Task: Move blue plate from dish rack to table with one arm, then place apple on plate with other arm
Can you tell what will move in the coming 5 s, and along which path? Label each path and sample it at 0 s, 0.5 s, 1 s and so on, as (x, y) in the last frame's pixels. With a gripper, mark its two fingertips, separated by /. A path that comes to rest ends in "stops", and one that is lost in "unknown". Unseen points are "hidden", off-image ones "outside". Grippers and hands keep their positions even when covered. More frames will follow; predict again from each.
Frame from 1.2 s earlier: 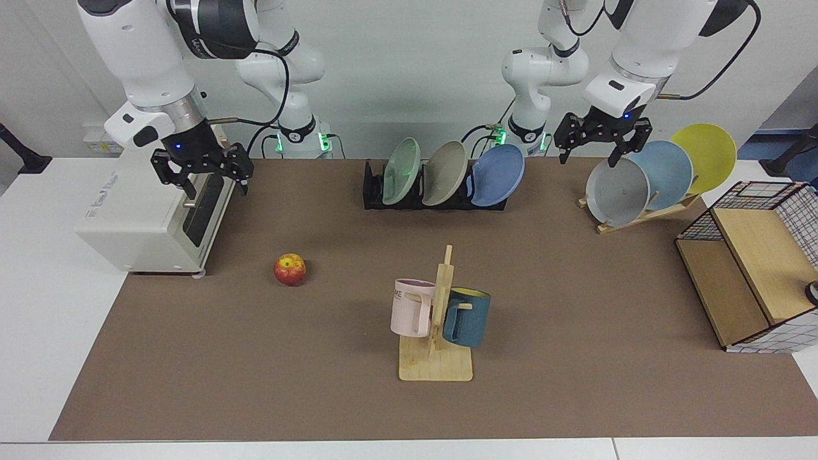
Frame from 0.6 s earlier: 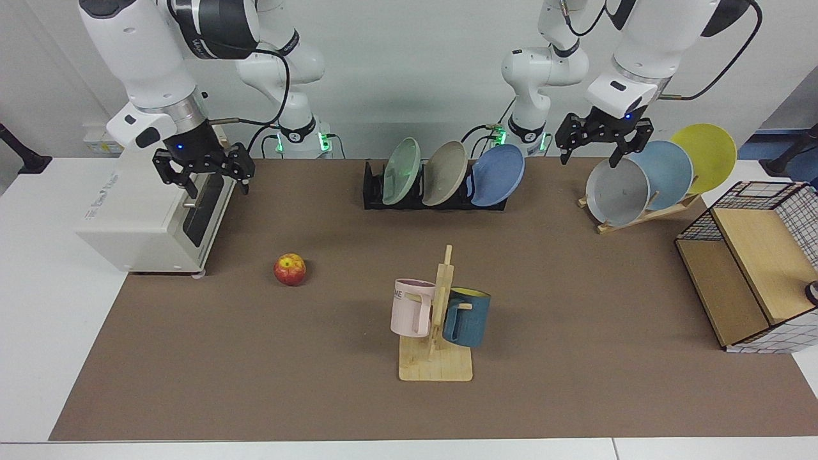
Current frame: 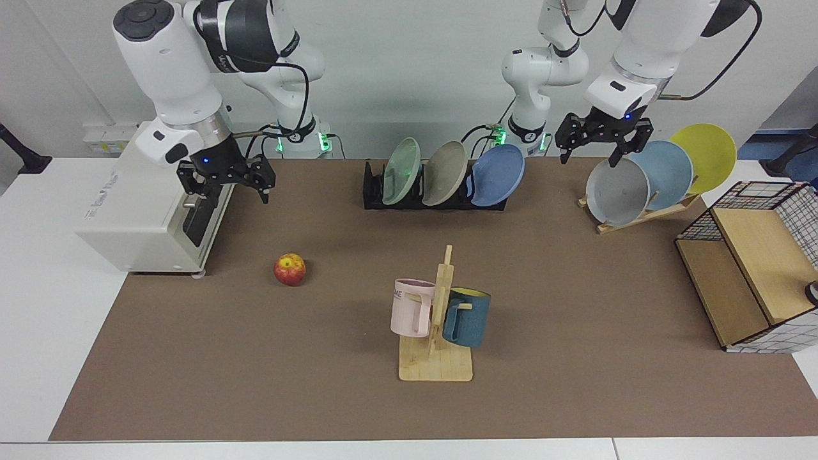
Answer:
red apple: (290, 270) (290, 270) (290, 270) (290, 270) (290, 270) (283, 260) (273, 240) (273, 228) stops
blue plate: (496, 175) (496, 175) (496, 175) (496, 175) (496, 175) (496, 174) (500, 171) (516, 172) (505, 198) (465, 234) (439, 244)
left gripper: (212, 206)/(266, 202) (230, 227)/(281, 223) (269, 277)/(311, 274) (273, 280)/(308, 277) (276, 279)/(308, 277) (268, 268)/(301, 265) (257, 249)/(293, 246) (256, 237)/(294, 234) stops
right gripper: (564, 162)/(612, 166) (562, 160)/(610, 164) (549, 153)/(594, 156) (524, 151)/(563, 154) (510, 158)/(545, 163) (509, 163)/(530, 167) (516, 158)/(527, 162) (537, 156)/(546, 160) (534, 182)/(538, 189) (496, 221)/(498, 229) (470, 234)/(472, 242)

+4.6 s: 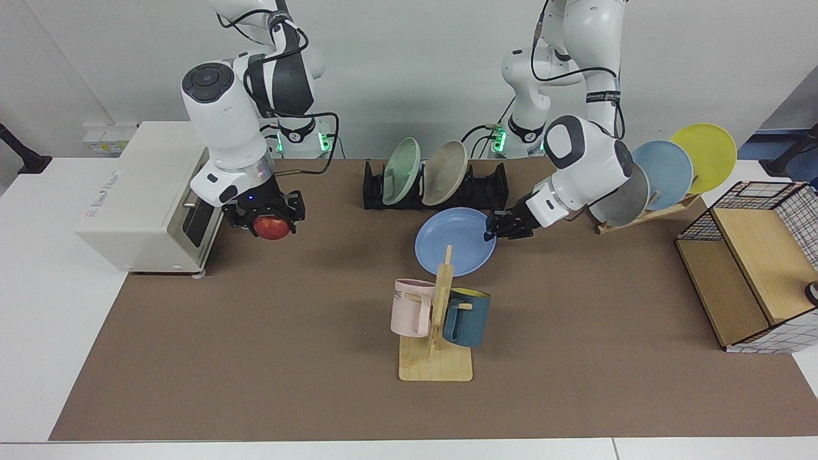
red apple: (271, 225) (271, 226) (286, 224) (301, 222) (371, 231) (415, 242) (425, 248) stops
blue plate: (455, 241) (435, 245) (422, 250) stops
left gripper: (253, 235)/(291, 233) (253, 235)/(293, 233) (269, 233)/(306, 230) (285, 231)/(320, 229) (356, 239)/(389, 238) (399, 248)/(430, 248) (409, 253)/(441, 253) (404, 250)/(443, 252) (380, 244)/(423, 244) (274, 267)/(321, 262) (231, 232)/(283, 228)
right gripper: (487, 230)/(488, 238) (465, 235)/(467, 243) (450, 239)/(459, 250) (460, 231)/(486, 243) (523, 181)/(565, 187) (549, 161)/(598, 165) (550, 162)/(598, 166) (551, 162)/(599, 167) (556, 164)/(605, 167) (571, 165)/(620, 169) (575, 166)/(623, 169)

